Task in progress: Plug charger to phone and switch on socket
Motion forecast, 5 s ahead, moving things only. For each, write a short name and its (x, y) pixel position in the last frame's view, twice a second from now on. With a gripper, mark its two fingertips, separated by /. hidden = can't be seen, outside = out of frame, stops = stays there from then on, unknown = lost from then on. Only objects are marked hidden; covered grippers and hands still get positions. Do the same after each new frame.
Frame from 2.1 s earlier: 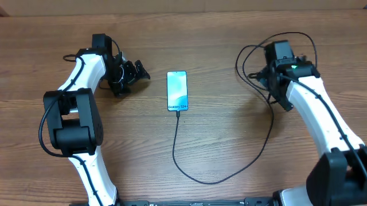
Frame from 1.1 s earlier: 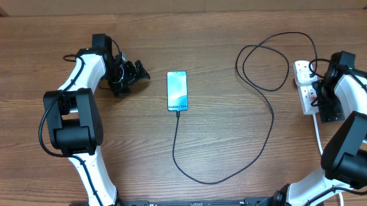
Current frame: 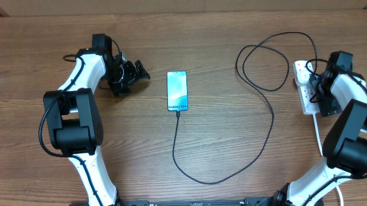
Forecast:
robot's right gripper: (318, 87)/(327, 110) (318, 86)/(328, 109) (319, 85)/(329, 109) (317, 85)/(329, 109) (316, 85)/(329, 108) (315, 86)/(328, 108) (309, 87)/(323, 109) (305, 91)/(322, 112) (309, 87)/(330, 106) (311, 84)/(331, 103) (311, 84)/(331, 103)

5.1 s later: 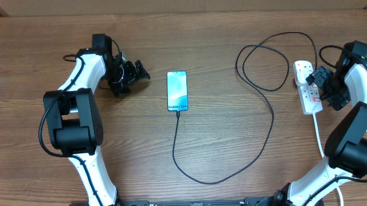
robot's left gripper: (130, 91)/(149, 77) (131, 91)/(149, 77) (140, 90)/(161, 79) (153, 69)/(178, 63) (157, 70)/(183, 66) (152, 108)/(177, 103) (147, 105)/(173, 101) (146, 105)/(172, 105) (135, 114)/(162, 114) (134, 115)/(160, 116) (130, 116)/(155, 117)

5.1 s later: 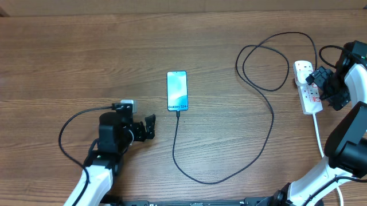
robot's left gripper: (128, 117)/(153, 118) (123, 121)/(148, 122) (118, 132)/(143, 131) (107, 124)/(134, 123) (102, 121)/(131, 120) stops
robot's right gripper: (311, 84)/(331, 103) (311, 84)/(331, 103) (311, 84)/(331, 103) (311, 84)/(331, 103) (311, 84)/(331, 103) (311, 84)/(331, 103) (311, 84)/(331, 103) (311, 84)/(331, 103) (311, 84)/(331, 103) (310, 84)/(331, 103) (287, 71)/(310, 86)

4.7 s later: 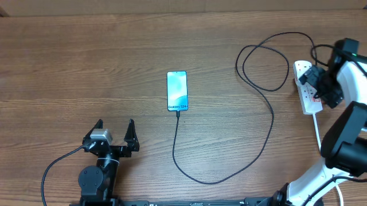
robot's right gripper: (303, 83)/(324, 100) (291, 63)/(315, 79) (319, 45)/(348, 66) (328, 46)/(358, 69) (310, 78)/(338, 99) (280, 126)/(306, 143) (274, 139)/(299, 155) (274, 135)/(300, 150) (270, 135)/(297, 149) (263, 141)/(289, 153) (266, 136)/(292, 148)

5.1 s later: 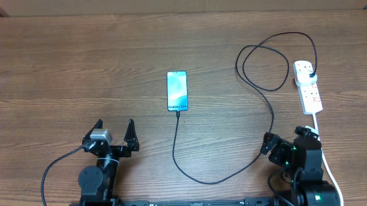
robot's right gripper: (267, 135)/(293, 147) (265, 133)/(292, 143) (266, 134)/(293, 143) (270, 134)/(297, 142) (270, 136)/(296, 145) (270, 136)/(296, 145) (283, 116)/(311, 122) (278, 114)/(316, 111) (262, 115)/(295, 109) (259, 114)/(292, 109) (256, 117)/(287, 112)

